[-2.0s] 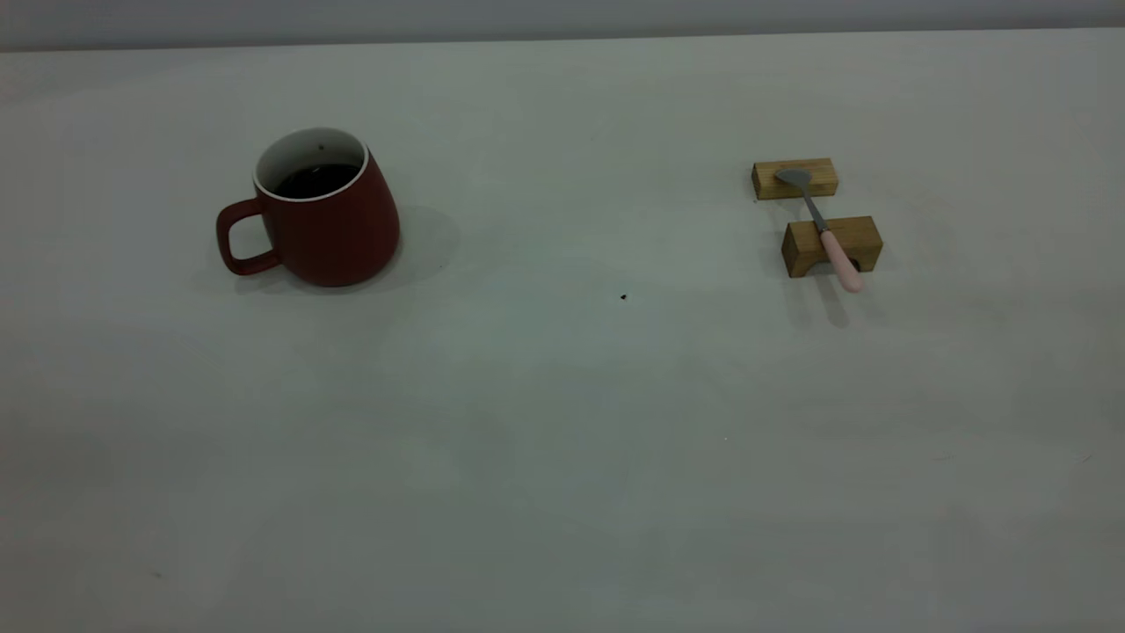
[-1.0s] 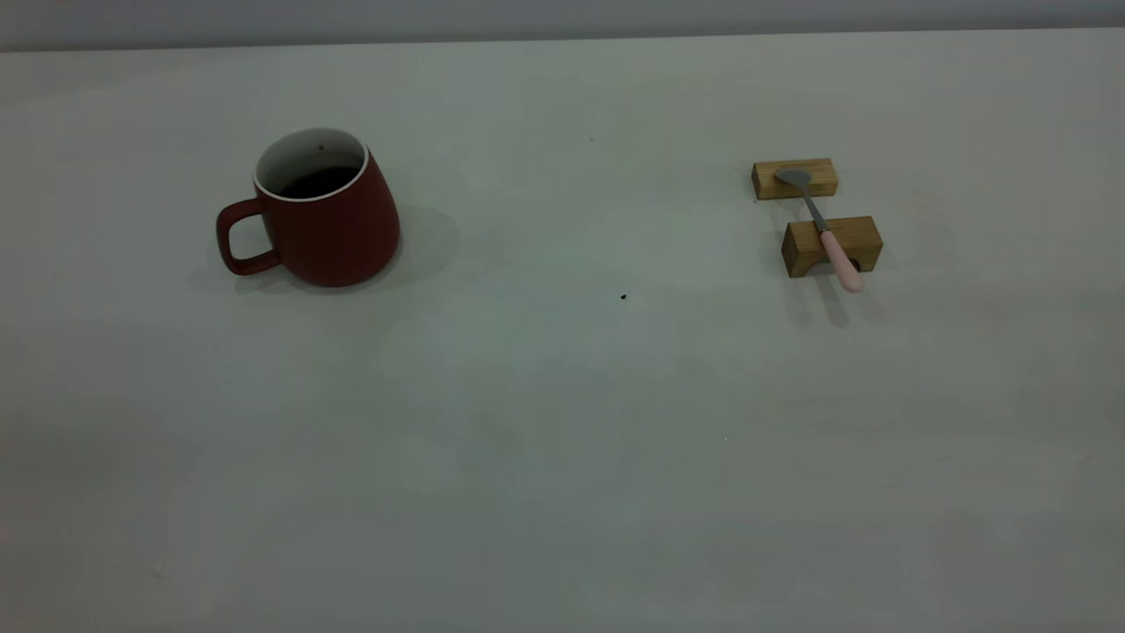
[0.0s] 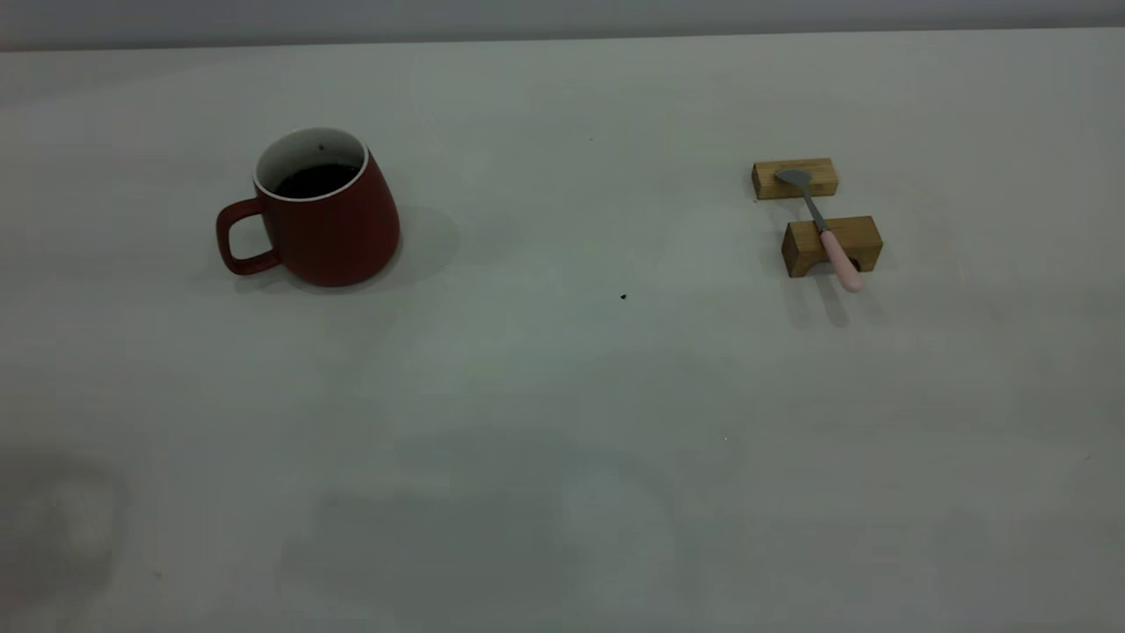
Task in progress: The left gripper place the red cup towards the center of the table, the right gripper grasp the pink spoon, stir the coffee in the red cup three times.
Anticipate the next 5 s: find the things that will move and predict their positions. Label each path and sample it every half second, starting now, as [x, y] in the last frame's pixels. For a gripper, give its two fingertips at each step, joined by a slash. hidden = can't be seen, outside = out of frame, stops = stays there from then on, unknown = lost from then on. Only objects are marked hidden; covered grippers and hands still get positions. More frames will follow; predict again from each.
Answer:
red cup: [316, 207] [316, 207] [316, 207] [328, 207] [405, 203] [510, 199] stops
robot's left gripper: outside outside/[2, 94] [123, 112]/[147, 146] [207, 176]/[222, 208] [329, 190]/[337, 225] [443, 195]/[455, 230] [301, 41]/[323, 74] outside outside outside outside

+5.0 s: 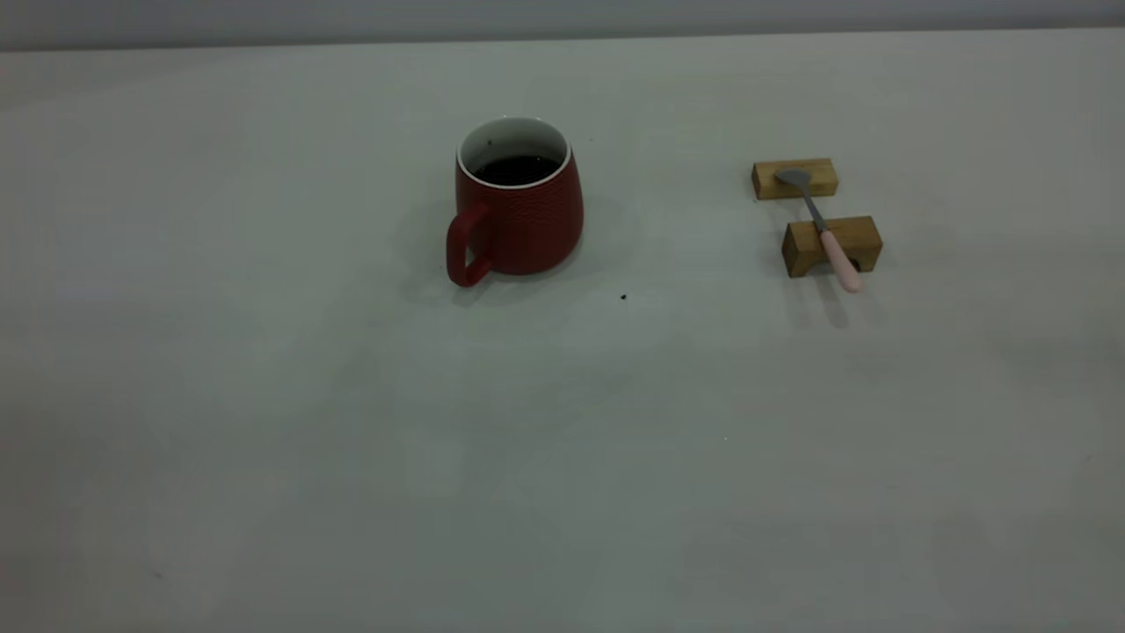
pink-handled spoon: [823, 230] [823, 230] [823, 230] [823, 230] [823, 230] [823, 230] [823, 230] [815, 150] [546, 30] [502, 4] [503, 64]
robot's right gripper: outside outside outside [870, 169]/[926, 171] [831, 213]/[909, 210] [811, 249]/[886, 252] [805, 286]/[864, 290] [825, 223]/[842, 224] [502, 49]/[516, 69] outside outside

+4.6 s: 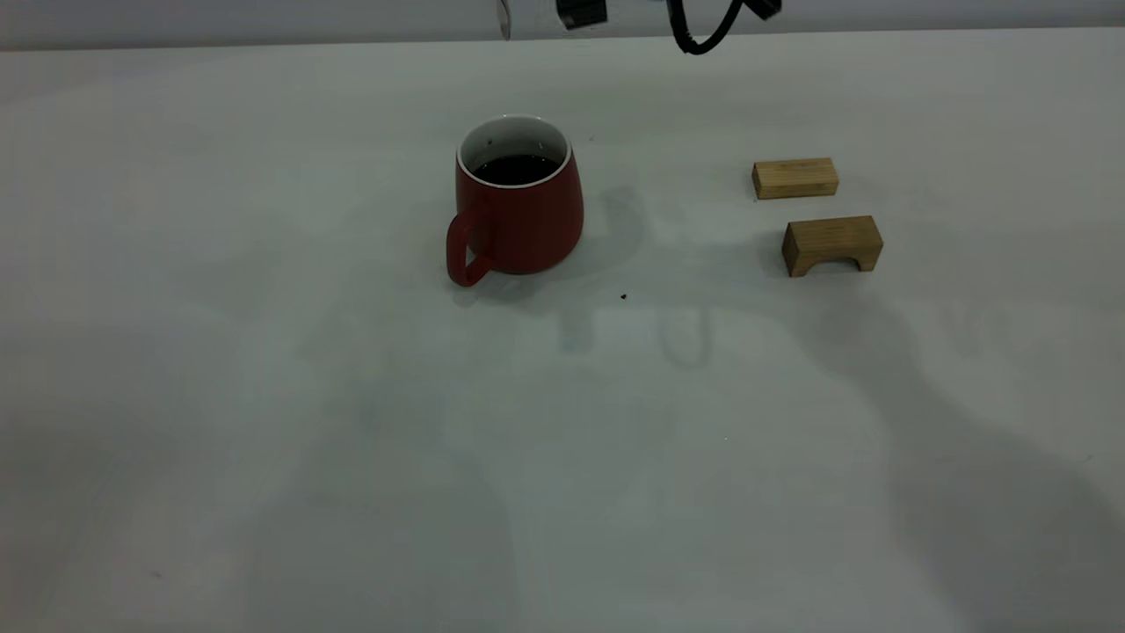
pink-handled spoon: [503, 4] [504, 72] [504, 140] [518, 133] [516, 123] [499, 130] [536, 141] [516, 123] [520, 144] [534, 180] [533, 183]
robot's right gripper: outside outside/[409, 8] [471, 88]/[469, 101] [440, 78]/[438, 91] [498, 71]/[497, 86] [420, 76]/[419, 90] [486, 105]/[485, 118] [441, 82]/[440, 96] [484, 44]/[483, 58] [489, 70]/[493, 127] outside/[520, 95]

